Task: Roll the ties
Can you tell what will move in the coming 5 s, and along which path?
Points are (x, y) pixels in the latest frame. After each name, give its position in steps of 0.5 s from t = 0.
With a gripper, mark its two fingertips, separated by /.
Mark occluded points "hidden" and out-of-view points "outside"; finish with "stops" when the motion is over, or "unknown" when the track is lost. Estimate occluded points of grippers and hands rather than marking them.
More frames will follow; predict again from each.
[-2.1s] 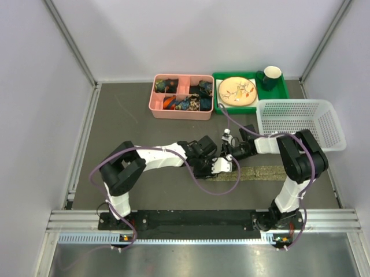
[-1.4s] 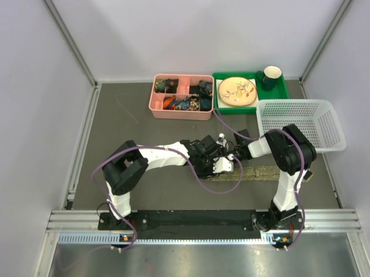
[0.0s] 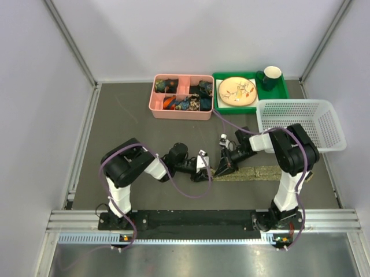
olive patterned tie: (261, 173) (260, 174) (254, 172) stops
robot's left gripper: (214, 172)/(214, 179) (213, 170)/(212, 177) (203, 169)/(203, 175) (202, 170)/(202, 176) (198, 162)/(200, 179) (205, 162)/(207, 179) (211, 169)/(211, 176) (210, 169)/(210, 176) (210, 169)/(210, 176) (206, 166)/(207, 180) (205, 155)/(207, 172)
robot's right gripper: (215, 176)/(215, 176) (218, 174)/(219, 175) (215, 165)/(218, 167) (204, 170)/(207, 173) (208, 173)/(208, 173) (212, 173)/(212, 173) (212, 173)/(212, 173) (215, 166)/(218, 168) (213, 169)/(216, 171) (214, 172)/(214, 172) (217, 174)/(217, 174)

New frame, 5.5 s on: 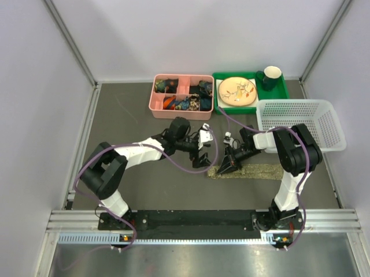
robot's left gripper: (211, 147)/(212, 165) (215, 162)/(215, 179) (215, 169)/(215, 176) (213, 166)/(212, 180) (209, 165)/(209, 179) (214, 166)/(213, 177) (212, 167)/(212, 174) (212, 168)/(212, 175) (212, 168)/(212, 175) (209, 159)/(210, 176) (219, 166)/(219, 175)
robot's right gripper: (218, 174)/(218, 174) (218, 174)/(218, 174) (217, 171)/(217, 171) (218, 174)/(218, 174) (217, 173)/(217, 173) (217, 173)/(217, 173) (217, 170)/(219, 171) (217, 166)/(222, 169) (218, 171)/(218, 171) (221, 172)/(221, 172) (222, 172)/(222, 172)

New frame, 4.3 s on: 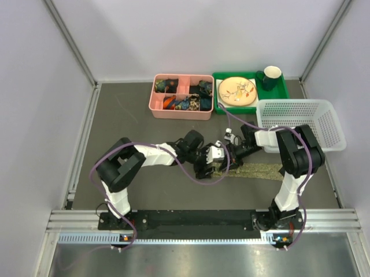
olive patterned tie: (250, 171) (252, 171) (249, 169) (244, 166) (243, 166) (243, 166) (244, 166) (241, 166) (238, 167) stops
robot's left gripper: (211, 162)/(212, 178) (217, 159)/(217, 176) (218, 166)/(217, 172) (208, 167)/(208, 173) (208, 166)/(209, 173) (209, 163)/(210, 177) (217, 165)/(217, 172) (210, 166)/(211, 173) stops
robot's right gripper: (220, 171)/(220, 171) (222, 172)/(222, 172) (221, 172)/(222, 172) (217, 165)/(221, 167) (213, 169)/(213, 169) (218, 169)/(218, 169) (218, 169)/(218, 169) (221, 162)/(222, 162) (224, 168)/(224, 169) (223, 169)/(223, 169) (217, 163)/(220, 165)

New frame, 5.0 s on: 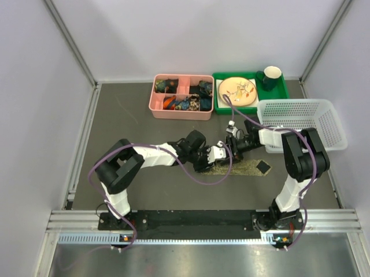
robot's left gripper: (209, 164)/(210, 171) (209, 164)/(210, 171) (206, 158)/(207, 173) (214, 158)/(214, 174) (214, 166)/(213, 173) (212, 167)/(213, 174) (212, 166)/(213, 174) (211, 161)/(211, 175) (219, 165)/(219, 175) (213, 165)/(214, 172) (212, 165)/(212, 172)
robot's right gripper: (217, 163)/(220, 165) (212, 167)/(212, 167) (216, 170)/(216, 170) (218, 170)/(218, 170) (218, 170)/(220, 171) (216, 165)/(220, 167) (215, 168)/(215, 168) (220, 170)/(220, 170) (221, 170)/(221, 170) (222, 167)/(225, 169) (218, 164)/(222, 166)

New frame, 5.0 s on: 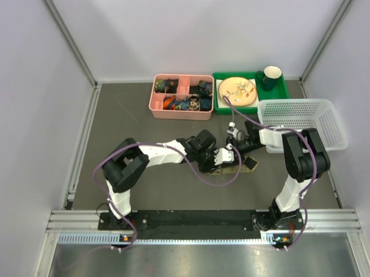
robot's left gripper: (212, 165)/(212, 172) (212, 163)/(213, 173) (214, 158)/(214, 172) (221, 161)/(220, 177) (219, 166)/(218, 172) (218, 166)/(217, 173) (217, 160)/(218, 166) (216, 163)/(216, 169) stops
robot's right gripper: (218, 164)/(222, 166) (219, 167)/(219, 167) (223, 168)/(223, 168) (223, 169)/(223, 169) (225, 165)/(225, 166) (227, 162)/(227, 162) (227, 162)/(227, 162) (224, 161)/(227, 162) (219, 166)/(222, 167) (220, 163)/(224, 166) (219, 160)/(222, 163)

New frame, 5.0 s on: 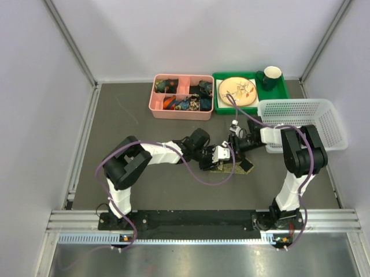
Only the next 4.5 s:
robot's left gripper: (217, 163)/(217, 170) (217, 163)/(217, 170) (217, 163)/(217, 169) (212, 158)/(213, 173) (220, 158)/(219, 172) (225, 160)/(225, 172) (224, 161)/(225, 169) (220, 160)/(221, 168) (220, 161)/(220, 169) (221, 158)/(220, 173)
robot's right gripper: (219, 161)/(222, 163) (219, 161)/(223, 164) (221, 164)/(221, 164) (223, 165)/(223, 165) (226, 167)/(226, 167) (226, 167)/(226, 167) (226, 167)/(227, 167) (226, 158)/(230, 160) (225, 162)/(225, 162) (228, 165)/(228, 165)

